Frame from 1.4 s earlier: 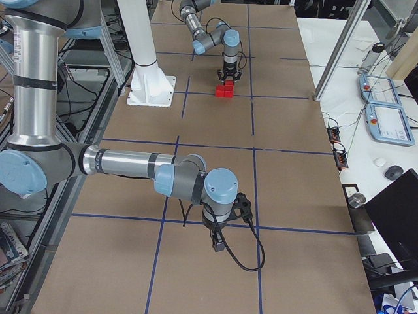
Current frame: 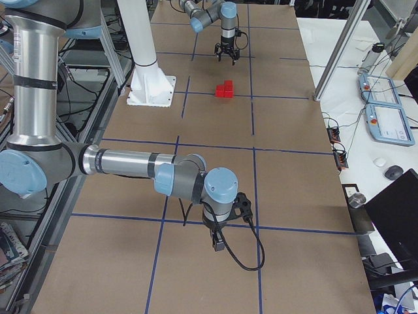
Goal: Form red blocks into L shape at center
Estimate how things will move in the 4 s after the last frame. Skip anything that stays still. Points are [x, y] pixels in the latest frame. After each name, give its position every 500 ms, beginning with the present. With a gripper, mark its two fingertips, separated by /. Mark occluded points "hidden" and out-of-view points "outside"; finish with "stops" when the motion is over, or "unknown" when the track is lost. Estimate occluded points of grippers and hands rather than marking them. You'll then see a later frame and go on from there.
robot's left gripper: [221, 62]/[233, 66] [224, 45]/[232, 52] [230, 22]/[233, 30] outside/[236, 6] outside outside stops

